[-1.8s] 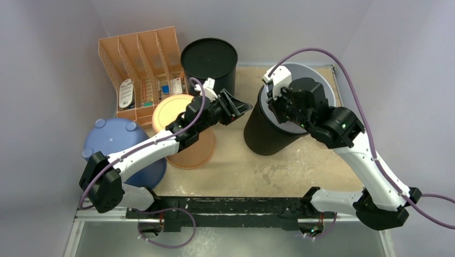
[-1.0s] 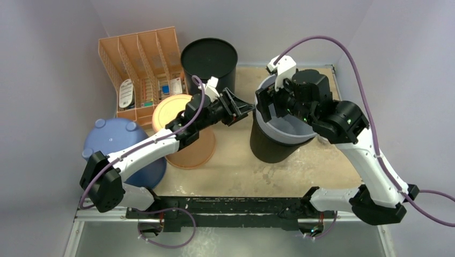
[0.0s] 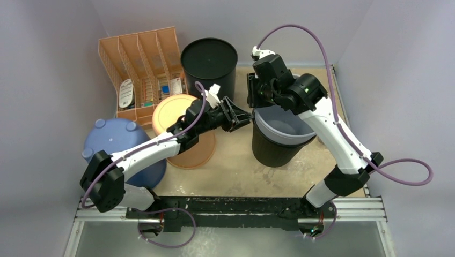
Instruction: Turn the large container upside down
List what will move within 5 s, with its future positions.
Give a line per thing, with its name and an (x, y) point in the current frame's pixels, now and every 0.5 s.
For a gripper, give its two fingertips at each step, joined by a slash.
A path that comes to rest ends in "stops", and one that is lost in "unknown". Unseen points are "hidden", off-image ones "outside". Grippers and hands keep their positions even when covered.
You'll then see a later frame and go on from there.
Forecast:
large black ribbed bin: (282, 129) (284, 118) (283, 117) (284, 118) (285, 117) (290, 114) (297, 113) (303, 112) (307, 113) (311, 109) (315, 102)
light gray bucket: (286, 119) (287, 107) (287, 107) (288, 107) (289, 106) (296, 104) (304, 103) (312, 102) (316, 102) (319, 98) (325, 90)
robot's left gripper: (249, 121)/(254, 116) (257, 122)/(257, 122) (253, 121)/(258, 117) (254, 113)/(257, 108) (256, 112)/(258, 107) (266, 108)/(270, 102) (273, 108)/(277, 102) (280, 103)/(282, 100) (283, 106)/(285, 103) (286, 104)/(287, 103) (289, 98)/(290, 97)
robot's right gripper: (249, 100)/(257, 99) (255, 98)/(255, 98) (257, 96)/(258, 95) (257, 96)/(257, 96) (258, 96)/(259, 96) (276, 85)/(277, 85) (281, 85)/(281, 85) (284, 86)/(285, 86) (286, 88)/(287, 88) (288, 88)/(288, 88) (291, 80)/(292, 80)

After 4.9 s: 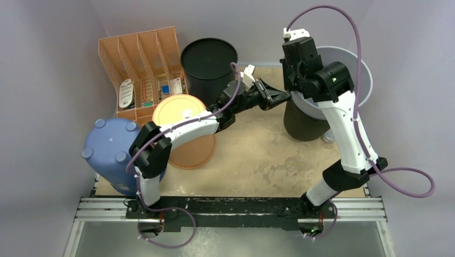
large black ribbed bin: (316, 102) (314, 103) (313, 103) (311, 102) (304, 100) (292, 103) (285, 119) (286, 120) (283, 116) (273, 115) (277, 119)
light gray bucket: (325, 90) (324, 92) (323, 91) (321, 91) (314, 91) (303, 95) (298, 108) (298, 108) (293, 104) (276, 104) (281, 111)
robot's left gripper: (289, 98)/(290, 97) (289, 101)/(289, 100) (288, 101)/(288, 100) (287, 101)/(287, 100) (284, 104)/(285, 103) (273, 106)/(274, 105) (243, 93)/(244, 92) (249, 95)/(252, 92) (250, 84)/(259, 81) (225, 73)/(235, 69) (252, 59)/(268, 62)
robot's right gripper: (291, 80)/(292, 80) (291, 81)/(292, 81) (291, 81)/(292, 81) (292, 80)/(293, 80) (291, 90)/(292, 90) (283, 96)/(283, 96) (290, 98)/(291, 98) (290, 93)/(290, 93) (280, 83)/(281, 83) (259, 76)/(282, 69) (318, 79)/(349, 85)

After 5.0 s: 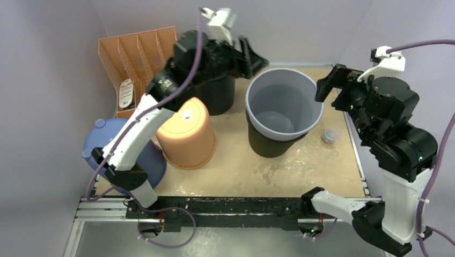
large black ribbed bin: (277, 119) (277, 119) (279, 119) (280, 120) (281, 120) (281, 120) (281, 120) (279, 120) (277, 119) (270, 114) (266, 112)
light gray bucket: (282, 111) (280, 110) (282, 109) (284, 109) (284, 109) (284, 109) (284, 109) (284, 109) (281, 108) (272, 104) (266, 101)
robot's left gripper: (251, 58)/(266, 61) (267, 89)/(282, 99) (270, 91)/(285, 103) (280, 97)/(295, 111) (287, 103)/(300, 119) (289, 110)/(301, 127) (292, 103)/(305, 120) (298, 114)/(309, 133) (290, 113)/(301, 130) (296, 121)/(298, 125) (291, 116)/(292, 118)
robot's right gripper: (318, 79)/(349, 85) (306, 82)/(334, 90) (351, 75)/(373, 91) (331, 106)/(343, 123) (325, 106)/(335, 121) (320, 109)/(330, 124) (319, 110)/(328, 124) (317, 110)/(326, 124) (316, 110)/(325, 124) (318, 105)/(327, 118) (317, 100)/(327, 112)

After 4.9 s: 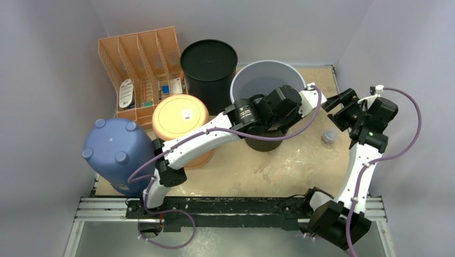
large black ribbed bin: (267, 113) (264, 110) (261, 108) (260, 107) (258, 105) (257, 102) (257, 100) (261, 102) (270, 101) (277, 91) (260, 75)
light gray bucket: (267, 102) (261, 99) (254, 96) (253, 95) (253, 93) (253, 90) (253, 88) (256, 90) (257, 87) (259, 79) (239, 66)
robot's left gripper: (292, 117)/(294, 119) (284, 99)/(285, 100) (279, 94)/(281, 95) (279, 94)/(281, 95) (280, 96)/(282, 97) (285, 93)/(286, 95) (285, 90)/(287, 91) (284, 91)/(286, 92) (285, 86)/(287, 87) (275, 69)/(277, 70) (242, 44)/(244, 44)
robot's right gripper: (319, 101)/(328, 114) (306, 92)/(313, 99) (289, 91)/(294, 94) (282, 93)/(285, 95) (282, 96)/(282, 96) (285, 95)/(286, 95) (287, 93)/(287, 93) (289, 92)/(289, 92) (303, 94)/(303, 94) (313, 85)/(318, 88) (299, 88)/(315, 92)

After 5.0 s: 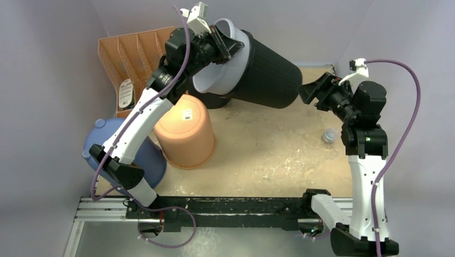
large black ribbed bin: (259, 74) (280, 88) (293, 99) (278, 98) (272, 96) (268, 93) (272, 86) (280, 93) (273, 93) (275, 87) (283, 94)
light gray bucket: (237, 65) (259, 82) (274, 96) (261, 96) (257, 95) (254, 92) (256, 84) (263, 89) (258, 89) (260, 83) (266, 86)
robot's left gripper: (242, 44)/(243, 43) (275, 66)/(277, 67) (284, 95)/(286, 96) (274, 107)/(276, 108) (273, 105)/(275, 107) (276, 101)/(278, 102) (277, 97)/(279, 98) (283, 93)/(285, 95) (280, 87)/(283, 89) (278, 96)/(280, 98) (281, 102)/(283, 104)
robot's right gripper: (299, 87)/(314, 91) (312, 75)/(331, 80) (321, 79)/(345, 81) (297, 90)/(312, 87) (279, 95)/(281, 95) (273, 87)/(274, 87) (278, 90)/(278, 90) (279, 71)/(280, 71) (274, 67)/(274, 67) (276, 70)/(276, 70) (272, 81)/(272, 81)

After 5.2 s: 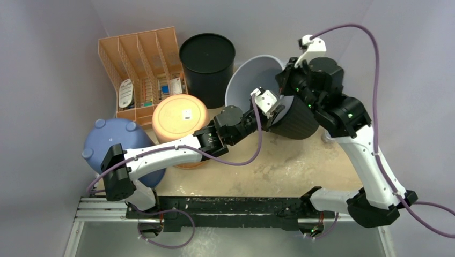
large black ribbed bin: (286, 104) (277, 77) (274, 75) (275, 79) (277, 82) (279, 84) (282, 86) (270, 78) (258, 75) (250, 75) (256, 81)
light gray bucket: (269, 94) (259, 71) (257, 70) (258, 73) (260, 75) (262, 76) (264, 78) (255, 73) (242, 72) (232, 74) (240, 79)
robot's left gripper: (282, 102)/(284, 104) (275, 81)/(277, 83) (274, 80)/(276, 82) (275, 82)/(278, 84) (277, 84)/(279, 86) (276, 81)/(278, 83) (277, 85)/(280, 87) (274, 82)/(277, 84) (265, 69)/(268, 70) (252, 62)/(255, 62) (261, 66)/(264, 66)
robot's right gripper: (278, 75)/(278, 75) (290, 68)/(290, 68) (284, 78)/(284, 78) (273, 51)/(273, 51) (289, 68)/(289, 68) (289, 74)/(289, 74) (288, 57)/(288, 57) (286, 95)/(286, 95) (293, 72)/(304, 72) (266, 83)/(280, 83) (267, 85)/(279, 86)

